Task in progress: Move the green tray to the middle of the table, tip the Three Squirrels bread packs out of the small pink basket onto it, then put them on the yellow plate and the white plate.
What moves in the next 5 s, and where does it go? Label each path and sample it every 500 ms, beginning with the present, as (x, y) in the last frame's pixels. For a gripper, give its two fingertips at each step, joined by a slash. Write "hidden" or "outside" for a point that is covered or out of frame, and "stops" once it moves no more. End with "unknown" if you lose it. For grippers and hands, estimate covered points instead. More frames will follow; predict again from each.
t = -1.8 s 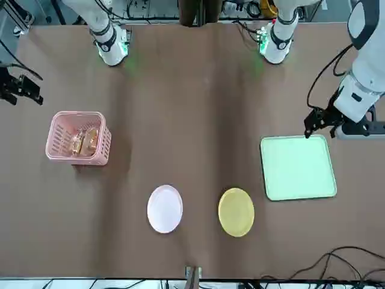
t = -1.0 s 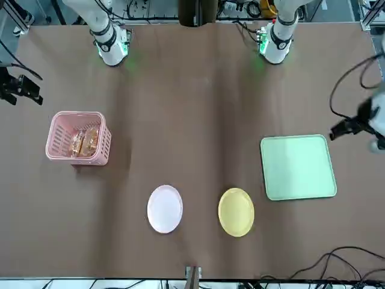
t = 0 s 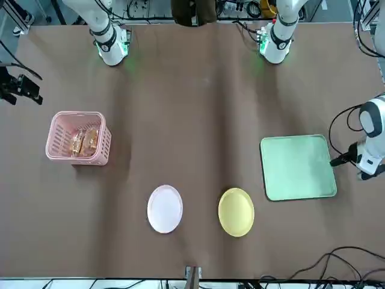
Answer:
green tray: (298, 167) (298, 167) (300, 167) (299, 151) (290, 137) (262, 131) (232, 133) (212, 131) (205, 134) stops
left gripper: (42, 104)/(14, 104) (42, 104)/(14, 104) (42, 104)/(14, 104) (42, 104)/(14, 104) (42, 104)/(14, 104) (42, 104)/(14, 104) (42, 104)/(14, 104) (42, 104)/(14, 104) (55, 108)/(30, 110) (79, 118)/(58, 121) (98, 126)/(80, 129)
right gripper: (331, 164)/(335, 160) (324, 164)/(328, 158) (327, 162)/(329, 160) (326, 143)/(328, 140) (317, 130)/(319, 127) (291, 128)/(293, 126) (260, 128)/(262, 125) (240, 124)/(242, 122) (235, 129)/(237, 125) (266, 149)/(273, 143) (302, 158)/(319, 153)

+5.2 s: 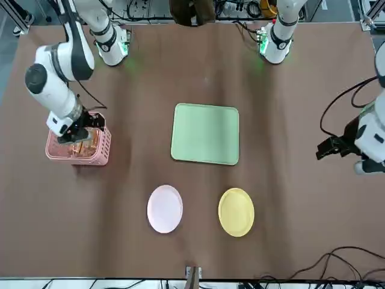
pink basket: (79, 138) (79, 138) (79, 138) (79, 138) (81, 140) (83, 146) (84, 151) (121, 144) (161, 135) (194, 129) (213, 125)
wrapped bread pack: (91, 140) (91, 140) (91, 140) (91, 140) (92, 142) (91, 148) (91, 151) (124, 141) (158, 130) (185, 126) (201, 124)
wrapped bread pack: (77, 143) (77, 143) (77, 143) (77, 143) (78, 145) (80, 152) (81, 155) (116, 145) (151, 134) (180, 130) (197, 127)
left gripper: (103, 129)/(87, 132) (109, 131)/(96, 133) (110, 131)/(99, 133) (111, 132)/(103, 134) (111, 133)/(108, 133) (110, 133)/(107, 134) (112, 134)/(108, 135) (144, 120)/(140, 121) (179, 107)/(176, 109) (207, 103)/(204, 105) (223, 100)/(221, 103)
right gripper: (318, 158)/(341, 155) (321, 157)/(345, 154) (324, 150)/(349, 145) (327, 143)/(352, 137) (326, 140)/(352, 135) (321, 144)/(348, 140) (315, 153)/(342, 151) (312, 160)/(338, 158) (318, 161)/(344, 158) stops

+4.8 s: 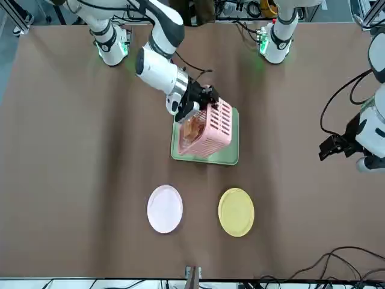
pink basket: (206, 128) (223, 121) (228, 119) (231, 115) (234, 111) (235, 110) (235, 115) (233, 117) stops
wrapped bread pack: (196, 126) (210, 121) (213, 119) (206, 128) (192, 143) (186, 149) stops
wrapped bread pack: (190, 129) (206, 124) (211, 123) (216, 123) (220, 122) (221, 122) hidden hidden hidden hidden hidden
wrapped bread pack: hidden hidden hidden hidden hidden hidden hidden hidden (209, 123) (211, 129) (212, 134)
left gripper: (217, 103)/(214, 105) (233, 96)/(231, 98) (239, 94)/(237, 97) (240, 93)/(238, 96) (239, 93)/(238, 96) (238, 92)/(237, 95) (235, 94)/(234, 97) (230, 96)/(229, 99) (225, 95)/(225, 98) stops

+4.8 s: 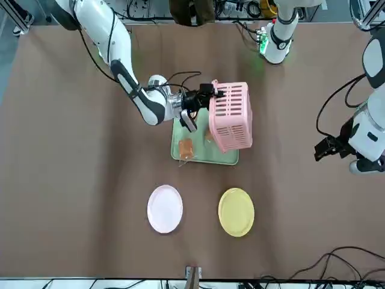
pink basket: (231, 116) (234, 121) (236, 125) (239, 129) (230, 128) (221, 126) (203, 125) (176, 129) (143, 130) (120, 130) (110, 132)
wrapped bread pack: (212, 134) (212, 133) (212, 133) (212, 132) hidden hidden hidden (211, 129) (209, 127) (206, 126) (204, 125)
left gripper: (224, 93)/(224, 96) (225, 97)/(225, 100) (227, 101)/(227, 104) (229, 105)/(229, 108) (223, 104)/(223, 107) (217, 102)/(217, 105) (202, 103)/(200, 106) (179, 106)/(177, 109) (155, 112)/(152, 114) (138, 117)/(135, 118) (133, 121)/(130, 122)
right gripper: (316, 161)/(342, 158) (316, 161)/(342, 158) (316, 161)/(342, 158) (316, 161)/(342, 158) (297, 157)/(318, 155) (278, 153)/(295, 152) (249, 144)/(262, 146) (227, 142)/(240, 147) (220, 142)/(233, 148) stops

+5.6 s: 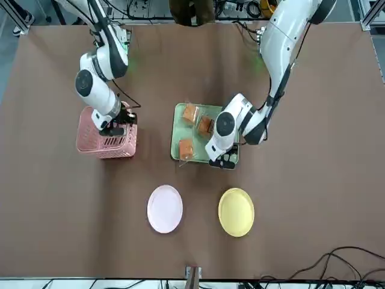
wrapped bread pack: (205, 125) (205, 125) (205, 125) (205, 125) (205, 125) (205, 125) (206, 126) (210, 127) (215, 124) (221, 125) (226, 126)
left gripper: (136, 122)/(132, 123) (137, 123)/(129, 125) (139, 124)/(126, 126) (109, 115)/(91, 117) (78, 107)/(56, 108) (53, 100)/(26, 101) (47, 102)/(20, 103) (41, 103)/(14, 104) (38, 103)/(12, 104) stops
right gripper: (221, 150)/(233, 152) (224, 153)/(236, 155) (226, 156)/(239, 158) (218, 145)/(231, 147) (210, 134)/(222, 137) (203, 125)/(215, 129) (204, 126)/(215, 130) (206, 127)/(217, 131) (209, 123)/(220, 127) (214, 125)/(225, 129) (220, 127)/(231, 132)

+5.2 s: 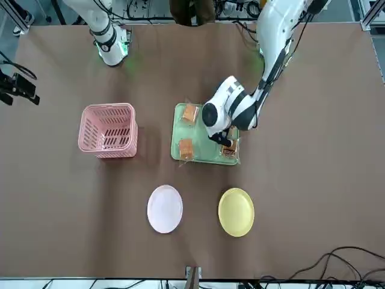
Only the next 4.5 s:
right gripper: (223, 128)/(233, 133) (202, 119)/(213, 123) (192, 119)/(203, 123) (189, 116)/(200, 120) (195, 125)/(206, 129) (200, 135)/(211, 138) (199, 146)/(211, 149) (198, 148)/(211, 150) (206, 144)/(220, 147) (223, 141)/(240, 142)

